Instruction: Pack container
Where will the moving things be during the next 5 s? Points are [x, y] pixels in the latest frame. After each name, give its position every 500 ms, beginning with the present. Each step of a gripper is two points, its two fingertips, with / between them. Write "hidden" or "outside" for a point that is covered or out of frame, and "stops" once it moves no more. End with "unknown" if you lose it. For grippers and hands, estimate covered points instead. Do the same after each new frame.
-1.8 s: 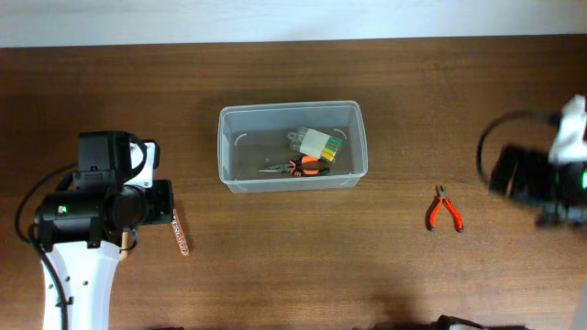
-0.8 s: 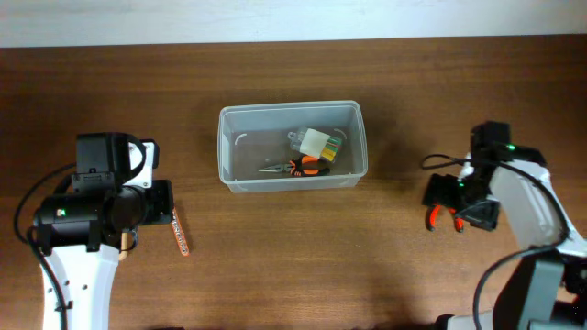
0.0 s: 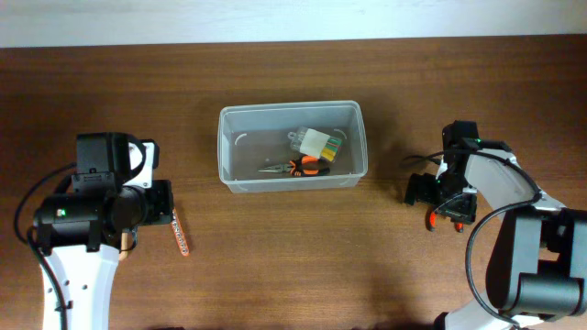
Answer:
small red-handled cutting pliers: [445, 210] [445, 210] [445, 210] [444, 210] [443, 209] [442, 209] [444, 195] [455, 158] hidden hidden [270, 154]
robot's right gripper: [409, 205]/[450, 219] [406, 199]/[445, 213] [406, 194]/[445, 207] [407, 201]/[444, 213] [417, 205]/[435, 211] [423, 210]/[430, 212] [426, 211]/[427, 211] [413, 111]/[414, 111] [299, 123]/[300, 123] [281, 161]/[281, 160] [279, 171]/[285, 149]

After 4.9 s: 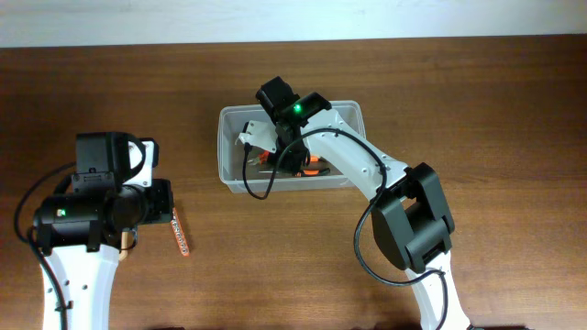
robot's left gripper: [154, 198]/[164, 197] [135, 194]/[156, 193] [127, 246]/[144, 244] [159, 239]/[177, 233] [170, 221]/[192, 212] [159, 238]/[189, 224] [165, 241]/[194, 228] [168, 236]/[184, 230] [176, 232]/[180, 230] [178, 209]/[182, 208] [247, 126]/[250, 130]
robot's right gripper: [278, 168]/[282, 154] [313, 104]/[343, 64] [444, 96]/[499, 87] [443, 94]/[498, 90] [440, 93]/[494, 89] stops

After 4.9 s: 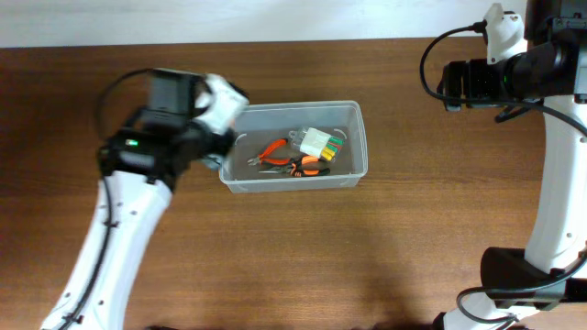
robot's left gripper: [226, 128]/[230, 132] [270, 120]/[271, 125] [271, 148]/[272, 156] [258, 135]/[267, 161] [154, 125]/[204, 153] [85, 215]/[148, 212] [79, 215]/[131, 206] [102, 224]/[147, 220] [111, 238]/[154, 233] [117, 240]/[151, 236] [126, 240]/[143, 238]

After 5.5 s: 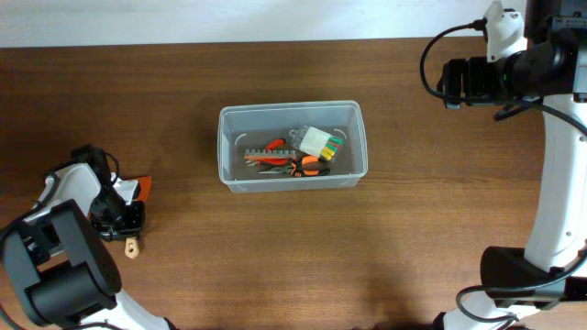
orange scraper with wooden handle: [131, 210] [133, 209] [132, 176] [155, 131] [229, 135] [292, 145] [285, 169] stops
robot's left gripper: [130, 239]/[140, 238] [135, 238]/[141, 237] [130, 220]/[136, 219] [165, 125]/[171, 128] [270, 109]/[272, 115] [267, 140]/[273, 156] [260, 130]/[271, 155] [183, 72]/[226, 104] [142, 121]/[193, 141] [139, 185]/[193, 198] [122, 194]/[180, 202]
robot's right gripper: [439, 90]/[492, 86] [439, 90]/[492, 86] [439, 90]/[492, 86] [439, 90]/[492, 86] [439, 90]/[492, 86] [439, 90]/[492, 86] [439, 86]/[492, 81] [422, 53]/[473, 35] [433, 115]/[481, 103] [413, 188]/[463, 170] [411, 229]/[458, 211]

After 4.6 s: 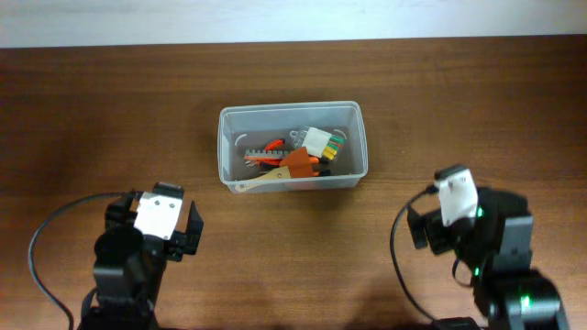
robot's left gripper: [135, 192]/[191, 203] [121, 195]/[178, 202] [123, 203]/[179, 210] [124, 207]/[180, 215] [124, 208]/[180, 215] [124, 208]/[180, 215] [124, 208]/[180, 215] [143, 217]/[198, 226] [150, 197]/[204, 202] [166, 205]/[215, 213] [170, 204]/[220, 214]
robot's right gripper: [410, 209]/[458, 190] [411, 229]/[458, 211] [410, 229]/[458, 211] [422, 214]/[478, 201] [414, 204]/[465, 197] stops

